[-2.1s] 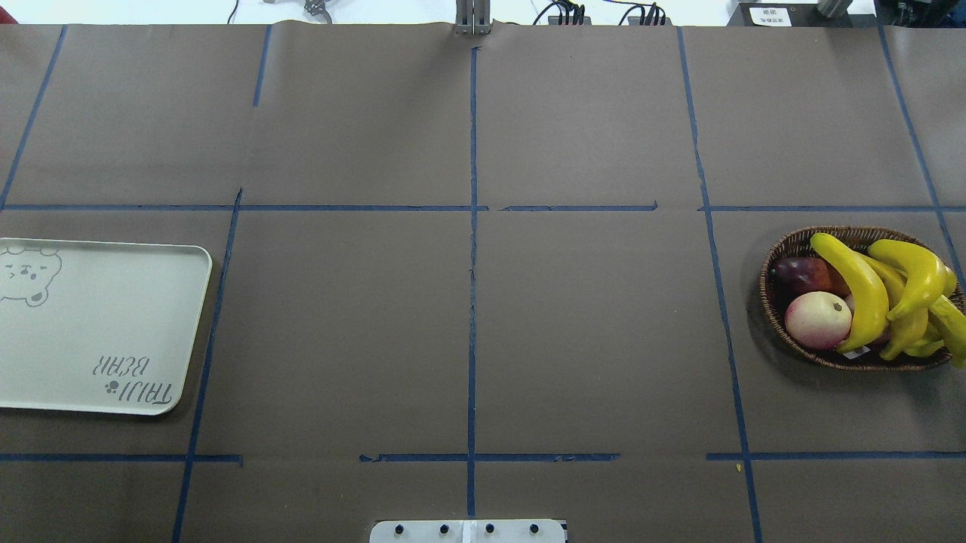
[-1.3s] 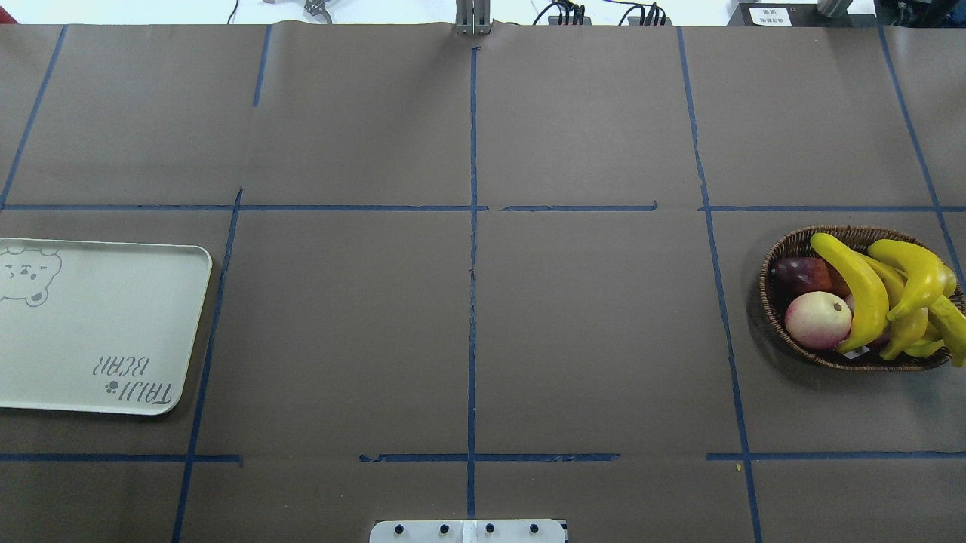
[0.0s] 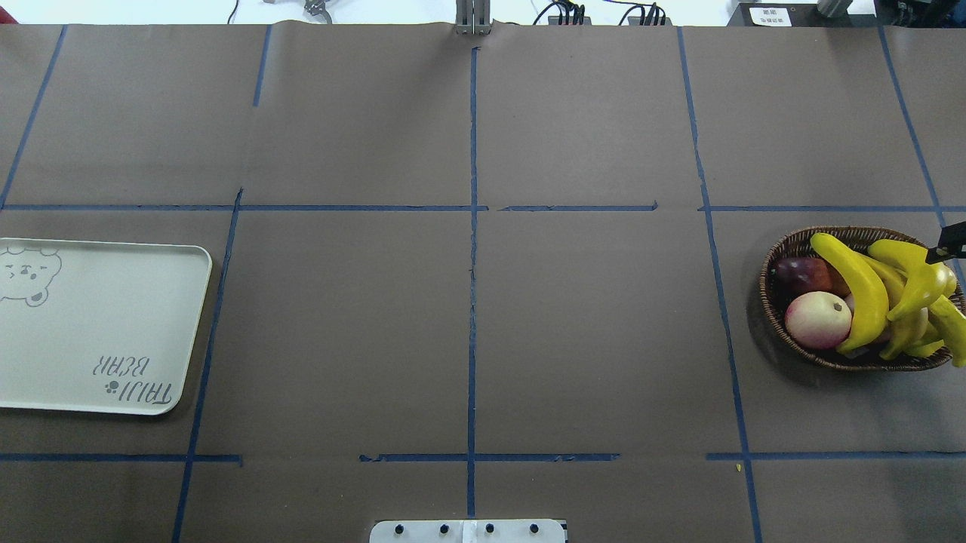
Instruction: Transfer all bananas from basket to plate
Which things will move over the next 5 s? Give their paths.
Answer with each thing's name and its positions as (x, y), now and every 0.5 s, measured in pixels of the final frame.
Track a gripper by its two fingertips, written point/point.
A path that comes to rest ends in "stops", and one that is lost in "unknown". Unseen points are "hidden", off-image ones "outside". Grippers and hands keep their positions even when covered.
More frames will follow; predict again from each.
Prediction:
curved yellow banana: (913, 273) (912, 272) (913, 266) (902, 240) (871, 203) (780, 201) (675, 207) (569, 213) (506, 228) (464, 244) (448, 247)
robot's left gripper: outside outside outside outside outside outside (99, 203)/(150, 192) (253, 233)/(308, 191) (356, 225)/(402, 167) (409, 218)/(449, 158) (422, 242)/(463, 184)
robot's right gripper: (927, 260)/outside (898, 274)/(947, 297) (901, 282)/(924, 292) (909, 256)/(932, 263) (854, 219)/(876, 221) (757, 223)/(778, 224) (658, 225)/(678, 226) (567, 235)/(588, 235) (494, 258)/(517, 259) (448, 270)/(473, 271) (435, 272)/(461, 273)

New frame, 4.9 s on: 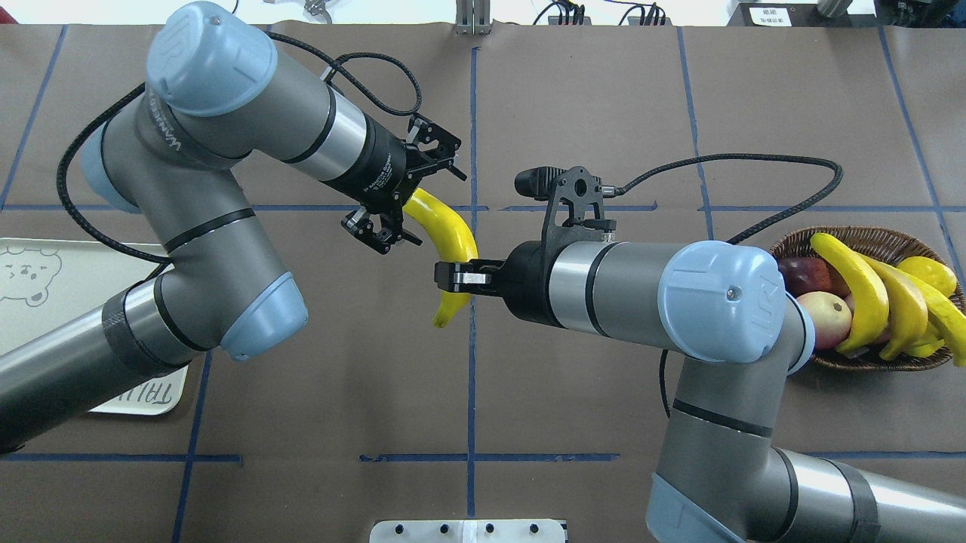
curved yellow banana: (448, 247) (448, 247) (446, 243) (366, 250) (261, 261) (157, 273) (106, 281) (57, 289) (17, 296) stops
robot's left gripper: (420, 238)/(461, 180) (431, 237)/(461, 194) (437, 222)/(453, 200) (406, 214)/(420, 193) (295, 223)/(310, 205) (155, 249)/(173, 236) (23, 261)/(44, 251) outside/(25, 260) outside outside outside
robot's right gripper: (436, 272)/(462, 272) (435, 275)/(460, 275) (429, 276)/(466, 277) (441, 262)/(503, 265) (527, 228)/(589, 238) (615, 231)/(678, 228) (701, 234)/(760, 220) (725, 234)/(783, 218) (805, 254)/(862, 231) (915, 303)/(964, 270) (951, 329)/outside

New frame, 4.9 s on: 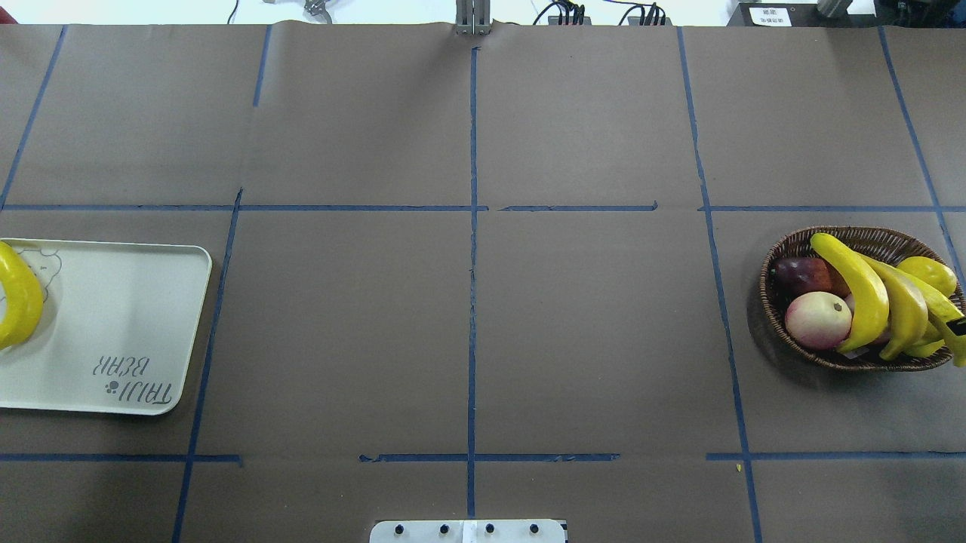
slender yellow banana: (939, 311) (939, 311) (938, 308) (937, 305) (937, 277) (935, 240) (916, 207) (774, 201) (665, 215) (579, 235) (505, 254)
darker yellow banana: (901, 305) (901, 305) (901, 305) (901, 305) (902, 292) (904, 282) stops
robot's left gripper: outside outside outside outside outside outside outside (21, 212)/(56, 200) (130, 201)/(165, 176) (286, 215)/(319, 167) (368, 236)/(403, 182)
robot's right gripper: (949, 327)/outside (951, 333)/outside (937, 336)/outside (935, 337)/(960, 317) (939, 327)/(956, 314) (964, 294)/outside (897, 237)/(916, 228) (752, 231)/(771, 229) (650, 252)/(668, 253) (547, 267)/(566, 271) (477, 293)/(498, 298)

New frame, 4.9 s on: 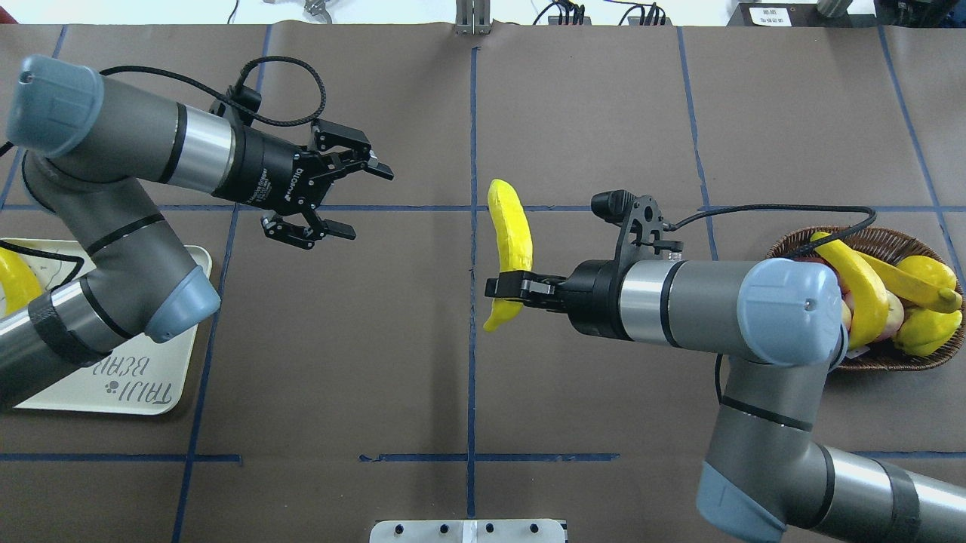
slender yellow banana: (510, 250) (482, 267) (463, 281) (460, 286) (459, 288) (461, 288) (458, 287) (409, 275) (326, 254) (114, 276) (66, 289)
robot's left gripper: (354, 231)/(388, 177) (420, 257)/(458, 204) (439, 274)/(478, 222) (447, 277)/(485, 227) (460, 277)/(488, 241) (467, 271)/(483, 250) (463, 269)/(478, 250) (424, 257)/(438, 240) (292, 231)/(304, 215) (129, 253)/(144, 242) (54, 263)/(71, 252)
robot's right gripper: (490, 287)/(510, 291) (444, 312)/(465, 316) (434, 321)/(455, 324) (432, 322)/(454, 326) (432, 324)/(453, 327) (432, 324)/(454, 327) (426, 318)/(474, 325) (469, 293)/(521, 305) (547, 259)/(600, 269) (590, 252)/(646, 254) (596, 253)/(652, 254)

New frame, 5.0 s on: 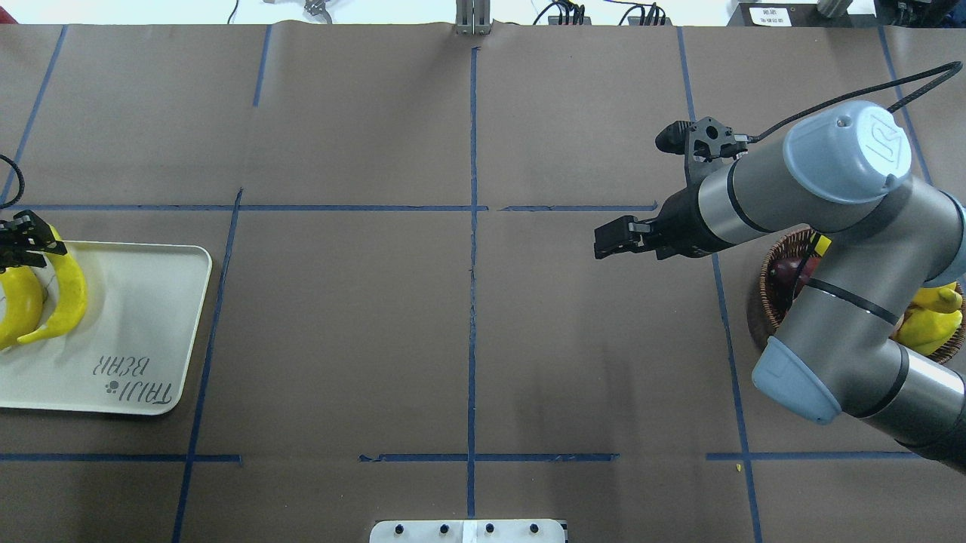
darker yellow banana: (906, 282) (906, 282) (906, 282) (906, 282) (906, 282) (903, 282) (898, 279) (893, 276) (890, 275) (887, 274) (886, 262)
robot's left gripper: (50, 263)/(68, 252) outside/(33, 234) outside/(34, 212) stops
robot's right gripper: (596, 253)/(652, 254) (629, 247)/(684, 248) (769, 260)/(820, 249) (872, 276)/(921, 256) (895, 281)/(946, 263) (904, 291)/(956, 276) (915, 300)/(956, 289) (913, 306)/(945, 296) (907, 311)/(938, 301) stops

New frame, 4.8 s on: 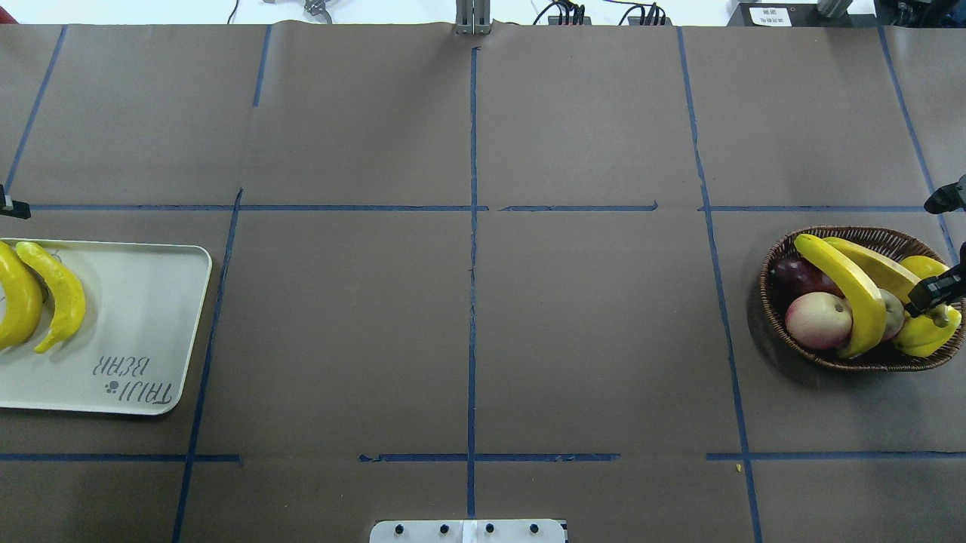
darker yellow banana: (886, 273) (886, 250) (885, 227) (885, 204) (793, 184) (694, 164) (626, 177) (559, 192) (493, 221) (473, 229) (469, 234)
robot's left gripper: outside/(35, 215) outside/(36, 216) outside/(37, 216) outside/(40, 215) (20, 239)/(63, 213) (95, 222)/(136, 189) (197, 208)/(245, 173) (319, 218)/(372, 179) (409, 199)/(457, 153) (429, 211)/(475, 166) (433, 232)/(479, 188)
robot's right gripper: (908, 313)/(932, 305) (914, 302)/(939, 293) (929, 277)/(955, 269) (912, 220)/(940, 212) (835, 188)/(864, 184) (703, 202)/(732, 202) (617, 222)/(646, 223) (556, 241)/(586, 244) (506, 270)/(537, 273) (484, 277)/(515, 279) (482, 276)/(513, 276)

